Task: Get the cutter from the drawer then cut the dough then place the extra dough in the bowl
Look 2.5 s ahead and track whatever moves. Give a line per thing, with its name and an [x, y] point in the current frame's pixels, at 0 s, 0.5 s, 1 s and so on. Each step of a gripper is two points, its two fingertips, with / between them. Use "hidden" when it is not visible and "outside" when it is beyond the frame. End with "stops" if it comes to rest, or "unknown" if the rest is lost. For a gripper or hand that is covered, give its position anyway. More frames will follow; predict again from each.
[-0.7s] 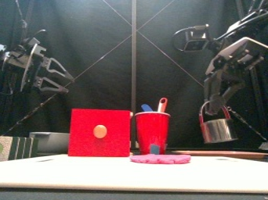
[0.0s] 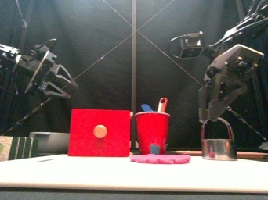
robot's left gripper: [65, 95]/[74, 84] [79, 95]/[88, 87] [99, 107]/[105, 103] [104, 118]/[107, 117] [112, 125]/[114, 125] [113, 126]/[114, 126]
robot's right gripper: [214, 111]/[202, 116] [163, 70]/[159, 82] [137, 91]/[137, 92] [109, 115]/[109, 116] [96, 126]/[97, 126] [96, 128]/[96, 128]

